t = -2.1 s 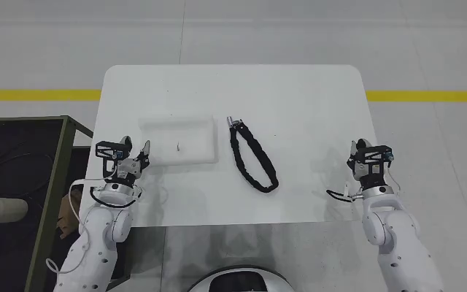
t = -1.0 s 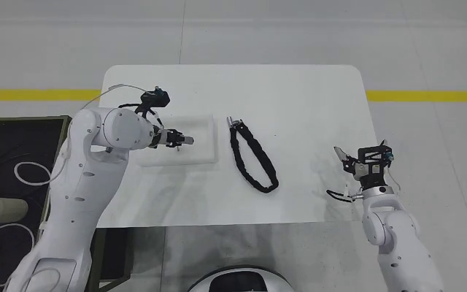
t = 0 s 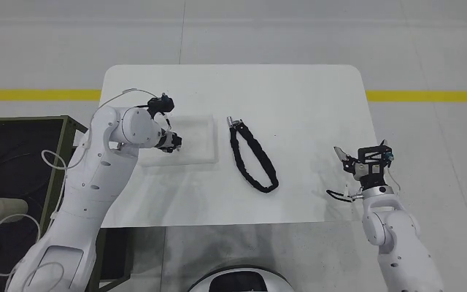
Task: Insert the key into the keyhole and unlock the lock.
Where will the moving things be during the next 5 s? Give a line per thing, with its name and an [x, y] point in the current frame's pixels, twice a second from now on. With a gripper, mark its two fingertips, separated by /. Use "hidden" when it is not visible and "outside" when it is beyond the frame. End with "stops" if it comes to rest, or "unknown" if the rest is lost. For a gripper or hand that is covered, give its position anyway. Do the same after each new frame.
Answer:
small silver key: [178, 147] [178, 147] [176, 144] [173, 139] [168, 125] [166, 119] stops
robot's left gripper: [173, 144]/[182, 145] [173, 143]/[182, 143] [176, 141]/[179, 141] [171, 133]/[171, 133] [167, 115]/[167, 115] stops
robot's right gripper: [334, 148]/[382, 142] [334, 148]/[382, 142] [334, 148]/[382, 142] [334, 148]/[382, 142] [334, 148]/[382, 142] [334, 148]/[382, 142] [266, 152]/[300, 139] [251, 143]/[288, 129] [211, 151]/[242, 141] [219, 149]/[237, 140] [225, 140]/[241, 133]

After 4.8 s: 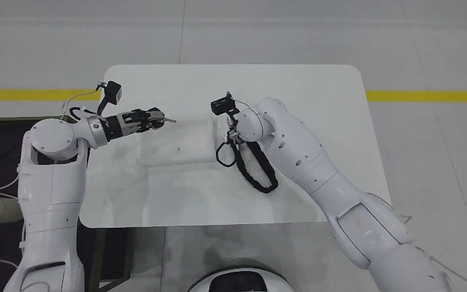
small silver key: [166, 119] [166, 119] [166, 119] [166, 119] [166, 119] [174, 119] [186, 125] [193, 128] [197, 128] stops
black chain lock with silver cylinder: [253, 155] [253, 151] [253, 147] [250, 141] [236, 141] [239, 147] [228, 156] stops
robot's left gripper: [164, 115]/[164, 115] [164, 115]/[164, 115] [164, 115]/[164, 115] [164, 115]/[164, 115] [164, 115]/[164, 115] [172, 115]/[172, 115] [183, 119]/[183, 119] [190, 123]/[190, 123] [193, 123]/[193, 123] [195, 123]/[195, 123] [197, 125]/[197, 124]
robot's right gripper: [224, 144]/[240, 136] [232, 137]/[235, 135] [235, 127]/[236, 126] [241, 118]/[241, 118] [238, 125]/[238, 125] [234, 134]/[234, 134] [222, 140]/[222, 140] stops

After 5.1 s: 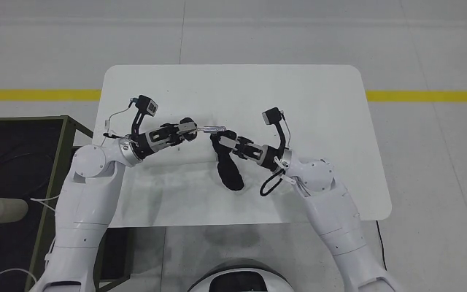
small silver key: [201, 129] [203, 130] [201, 139] [203, 140] [205, 141] [208, 142] [212, 143] stops
black chain lock with silver cylinder: [226, 157] [231, 155] [229, 160] [230, 160] [231, 160] [234, 160] stops
robot's left gripper: [197, 125]/[197, 125] [185, 131]/[177, 123] [194, 137]/[191, 134] [196, 138]/[196, 138] [199, 141]/[199, 141] [202, 143]/[202, 143] [209, 138]/[210, 139] [211, 143]/[212, 146] [194, 129]/[212, 174] [206, 141]/[219, 177] [209, 140]/[214, 152]
robot's right gripper: [219, 140]/[219, 140] [228, 140]/[228, 140] [224, 146]/[224, 146] [223, 146]/[223, 146] [229, 145]/[229, 145] [232, 143]/[232, 143] [237, 141]/[237, 141] [238, 142]/[238, 142] [238, 139]/[238, 139] [237, 142]/[237, 142] [236, 144]/[236, 144]

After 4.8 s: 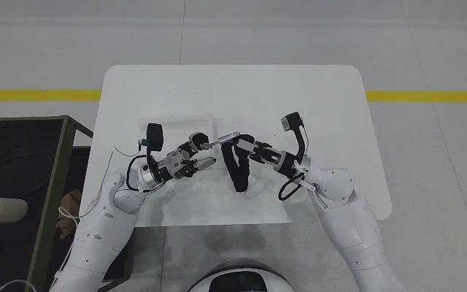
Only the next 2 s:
small silver key: [209, 145] [211, 146] [214, 146] [218, 142] [249, 128]
black chain lock with silver cylinder: [237, 160] [237, 160] [237, 159] [241, 157] [249, 154]
robot's left gripper: [204, 135]/[214, 162] [213, 146]/[213, 146] [216, 146]/[216, 146] [208, 138]/[215, 149] [155, 121]/[159, 124]
robot's right gripper: [237, 143]/[237, 143] [236, 144]/[236, 144] [238, 141]/[238, 141] [246, 136]/[246, 136] [272, 129]/[272, 129]

